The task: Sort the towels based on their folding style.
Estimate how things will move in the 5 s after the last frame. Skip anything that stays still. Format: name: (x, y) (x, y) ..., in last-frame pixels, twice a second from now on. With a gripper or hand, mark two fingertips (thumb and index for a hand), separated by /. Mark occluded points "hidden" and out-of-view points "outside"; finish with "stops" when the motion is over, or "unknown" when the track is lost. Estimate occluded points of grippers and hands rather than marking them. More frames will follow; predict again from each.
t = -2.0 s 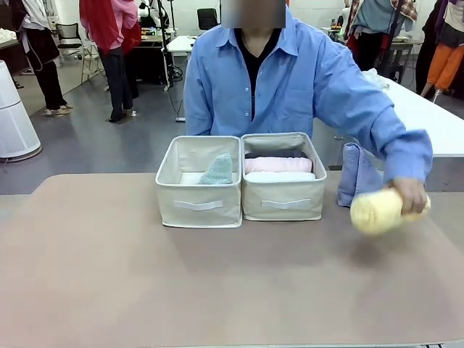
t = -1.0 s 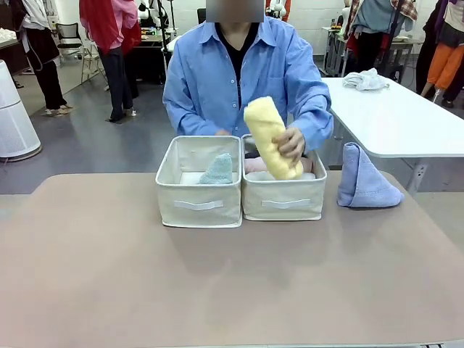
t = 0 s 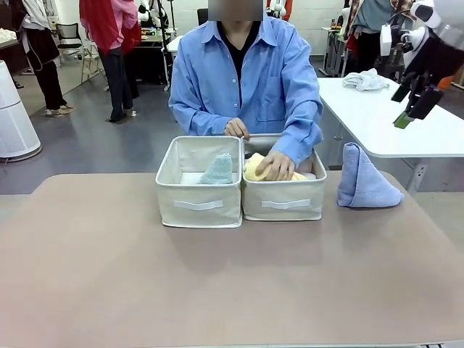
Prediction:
yellow rolled towel: (276, 174) (276, 185) hidden hidden hidden hidden hidden hidden hidden hidden hidden
blue triangle-folded towel: (365, 181) (365, 181) (365, 181) (365, 181) (365, 181) (365, 181) (365, 181) (365, 181) (365, 181) (366, 178) (364, 159)
hand on the right: (257, 173)/(267, 182) (255, 183)/(264, 193) (254, 180)/(263, 190) (254, 171)/(262, 180) outside outside outside outside outside outside outside
robot's right gripper: (396, 101)/(398, 126) (395, 98)/(397, 122) (386, 109)/(391, 133) (364, 129)/(376, 148) (359, 138)/(370, 155) (355, 144)/(366, 160) (349, 151)/(359, 166) (353, 159)/(356, 163) (353, 161)/(354, 162) (356, 156)/(357, 159) (372, 103)/(373, 106)

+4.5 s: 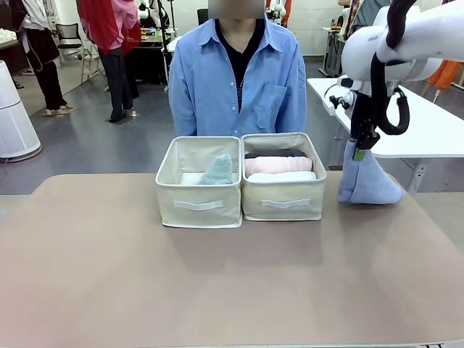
blue triangle-folded towel: (366, 178) (364, 159) (362, 139) (360, 120) (304, 116) (247, 111) (210, 112) (201, 121) (195, 131) (192, 141) (191, 151)
robot's right gripper: (356, 156)/(357, 159) (372, 103)/(373, 106) (378, 98)/(380, 101) (345, 85)/(346, 88) (224, 67)/(223, 70) (207, 74)/(206, 77) (207, 74)/(206, 77) (193, 86)/(192, 89) (188, 99)/(187, 103) (188, 114)/(187, 117) (189, 128)/(189, 131)

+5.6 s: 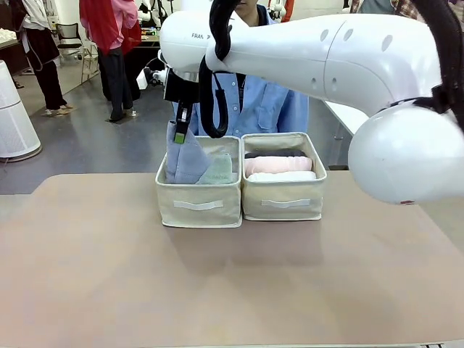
blue triangle-folded towel: (189, 163) (190, 172) stops
robot's right gripper: (180, 137)/(179, 140) (183, 149)/(182, 152) (183, 148)/(181, 157) (183, 141)/(180, 156) (183, 139)/(180, 155) (179, 130)/(176, 146) (177, 126)/(173, 143) (218, 111)/(213, 129) (296, 112)/(286, 129) (347, 116)/(334, 135) (349, 128)/(337, 143)

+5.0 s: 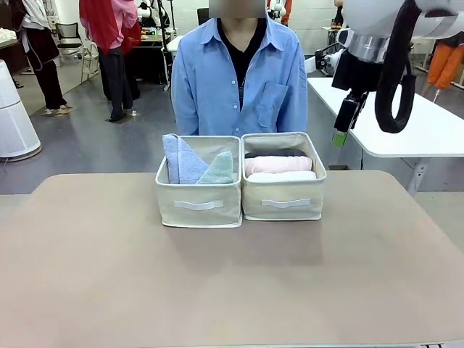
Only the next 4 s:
robot's right gripper: (349, 128)/(337, 143) (353, 120)/(341, 136) (364, 112)/(358, 128) (425, 89)/(452, 102) (457, 106)/outside (456, 98)/outside stops

